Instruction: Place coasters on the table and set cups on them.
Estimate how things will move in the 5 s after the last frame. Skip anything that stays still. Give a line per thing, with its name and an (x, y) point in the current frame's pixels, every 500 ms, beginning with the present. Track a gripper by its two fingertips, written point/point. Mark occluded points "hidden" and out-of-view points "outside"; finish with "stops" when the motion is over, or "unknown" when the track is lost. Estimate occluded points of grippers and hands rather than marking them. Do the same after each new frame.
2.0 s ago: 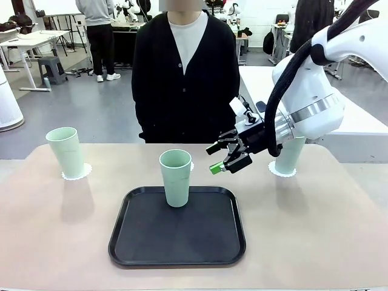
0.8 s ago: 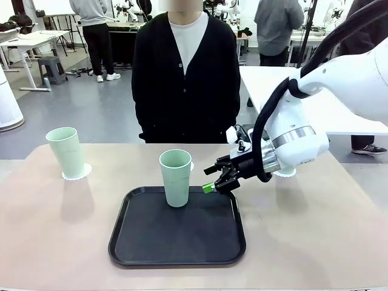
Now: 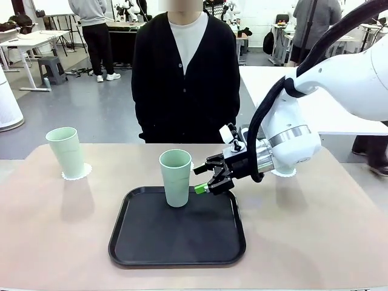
light green plastic cup: (176, 177) (176, 177) (176, 177) (174, 177) (173, 176) (171, 176) (170, 177) (170, 178) (172, 172) (177, 128) (181, 122)
robot's right gripper: (194, 173)/(195, 190) (190, 173)/(191, 191) (185, 175)/(186, 193) (180, 176)/(181, 194) (177, 177)/(176, 195) (172, 178)/(172, 196) (170, 179)/(171, 197) (163, 187)/(163, 190) (168, 176)/(168, 190) (177, 133)/(173, 144) (180, 128)/(176, 137)

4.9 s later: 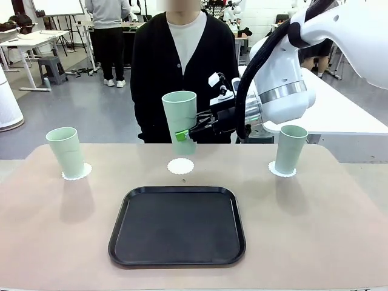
light green plastic cup: (181, 122) (180, 120) (182, 117) (182, 117) (184, 120) (184, 121) (181, 130) (179, 136) (178, 144) stops
robot's right gripper: (181, 127)/(176, 137) (180, 126)/(176, 135) (177, 122)/(180, 132) (176, 121)/(178, 131) (180, 125)/(182, 134) (180, 125)/(182, 134) (176, 135)/(179, 144) (174, 140)/(177, 150) (172, 148)/(177, 157) stops

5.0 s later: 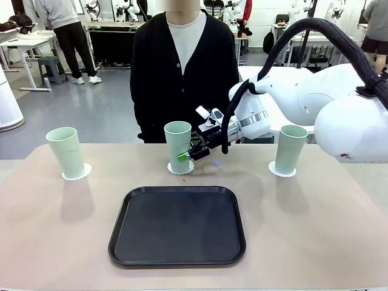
robot's right gripper: (174, 149)/(178, 159) (175, 150)/(179, 160) (175, 149)/(181, 160) (177, 151)/(183, 162) (181, 151)/(187, 162) (188, 148)/(193, 159) (218, 127)/(217, 139) (260, 112)/(246, 122) (257, 109)/(240, 117) (260, 110)/(243, 118) (260, 110)/(243, 119)

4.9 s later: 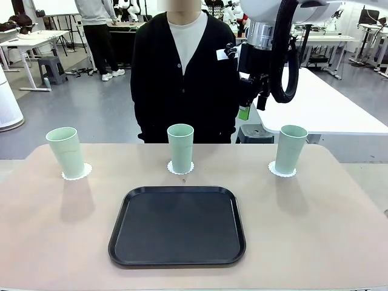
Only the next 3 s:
robot's right gripper: (260, 110)/(243, 119) (281, 109)/(261, 105) (328, 144)/(319, 126) (342, 136)/(344, 113) (353, 139)/(357, 115) stops

